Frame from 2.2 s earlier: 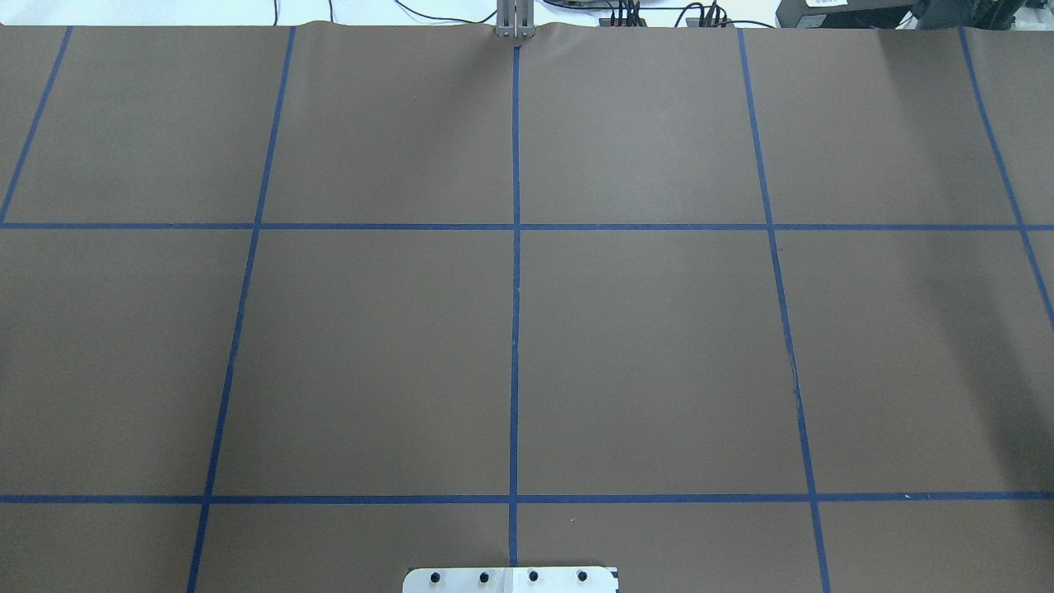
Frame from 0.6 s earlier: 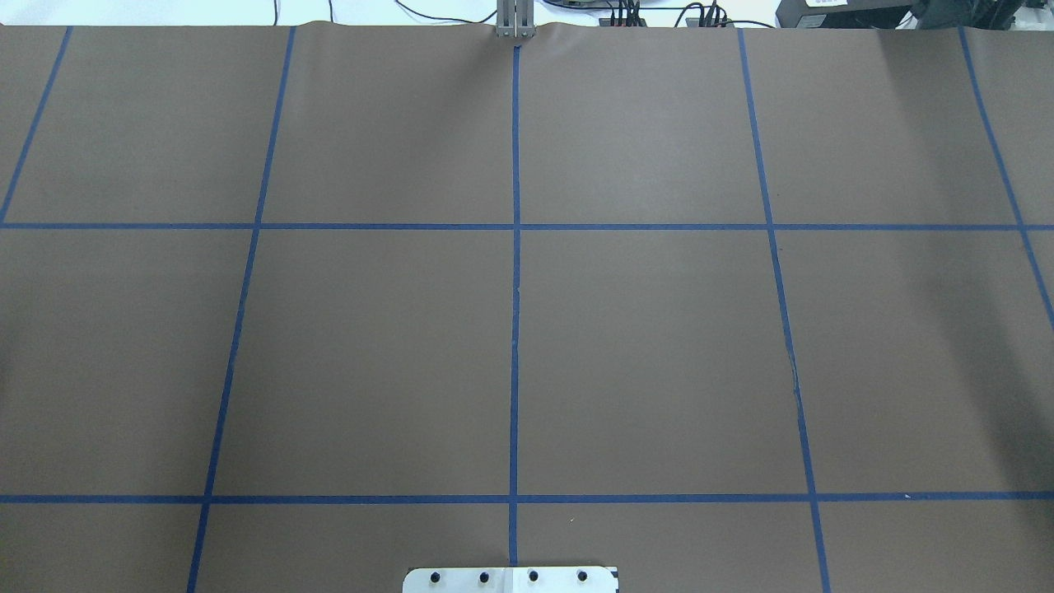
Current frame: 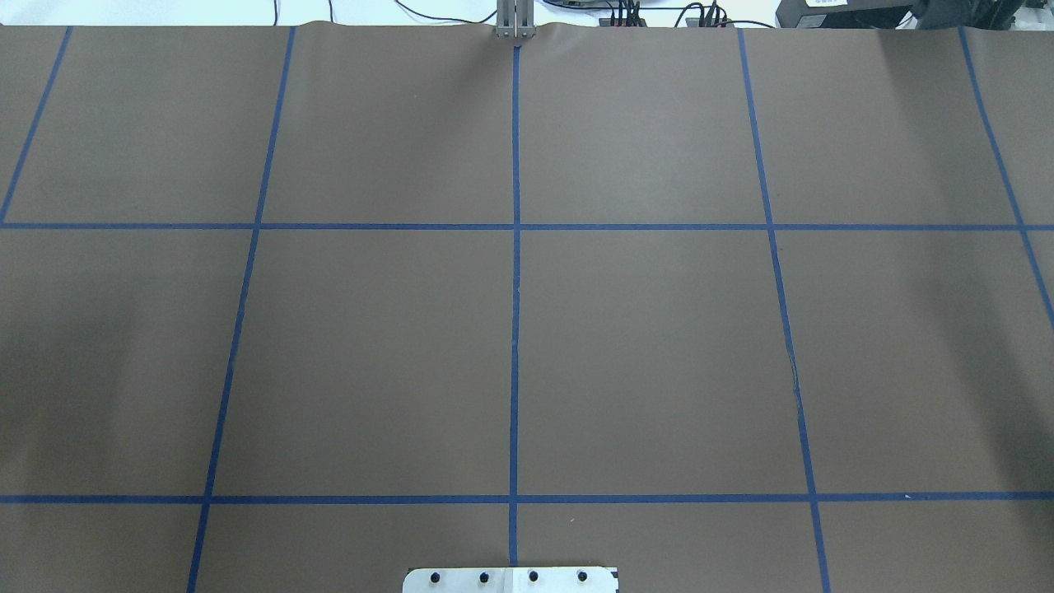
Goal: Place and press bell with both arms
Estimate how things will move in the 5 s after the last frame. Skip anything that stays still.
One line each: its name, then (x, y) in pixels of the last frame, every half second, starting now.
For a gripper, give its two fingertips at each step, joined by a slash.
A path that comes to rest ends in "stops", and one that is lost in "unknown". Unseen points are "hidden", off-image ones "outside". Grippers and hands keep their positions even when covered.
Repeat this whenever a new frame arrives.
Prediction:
light blue bell: hidden hidden (148, 306) (336, 293) (467, 287) (507, 289) (511, 291) stops
robot's left gripper: outside outside (85, 316)/(132, 313) (317, 296)/(364, 290) (462, 283)/(506, 280) (484, 288)/(527, 287) (488, 291)/(530, 290) (491, 294)/(536, 294) (479, 260)/(539, 255) (365, 264)/(426, 256) (243, 277)/(304, 274)
robot's right gripper: outside outside outside outside outside outside outside outside (1033, 229)/outside (825, 188)/(890, 188) (605, 246)/(661, 254)

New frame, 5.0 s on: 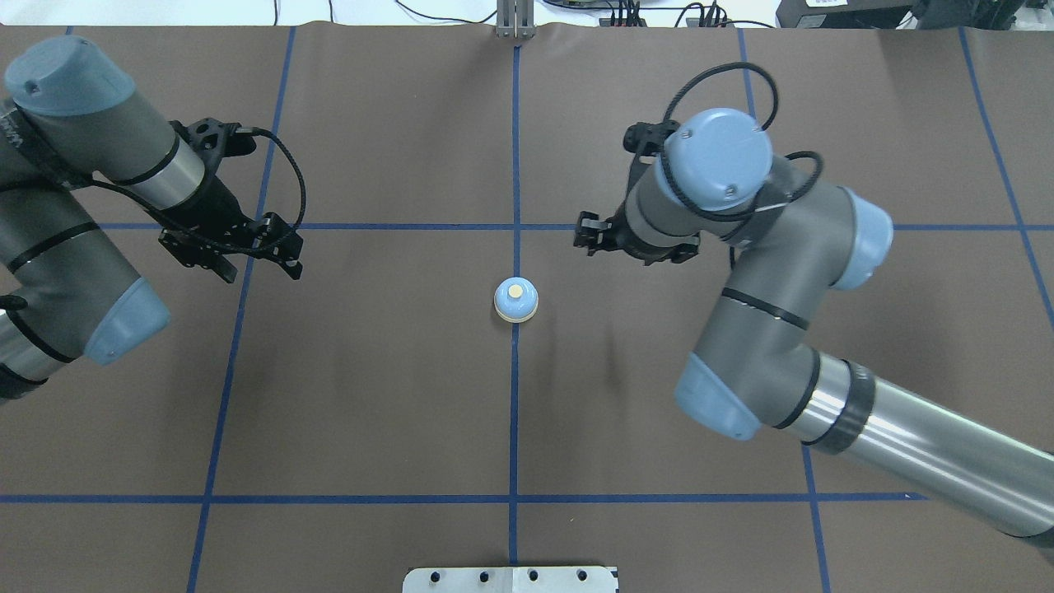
robot's left gripper: (239, 277)/(300, 274) (192, 277)/(254, 273) (183, 279)/(245, 275) (182, 279)/(244, 275) (182, 278)/(244, 275) (182, 278)/(244, 275) (182, 278)/(244, 274) (167, 280)/(230, 276) (77, 277)/(139, 281) outside outside
robot's right gripper: (596, 248)/(651, 257) (523, 268)/(543, 272) (524, 287)/(524, 287) (517, 294)/(517, 294) (517, 300)/(517, 300) (509, 300)/(509, 300) (542, 273)/(542, 273) (683, 247)/(683, 247) (869, 232)/(869, 232) (1042, 240)/outside outside

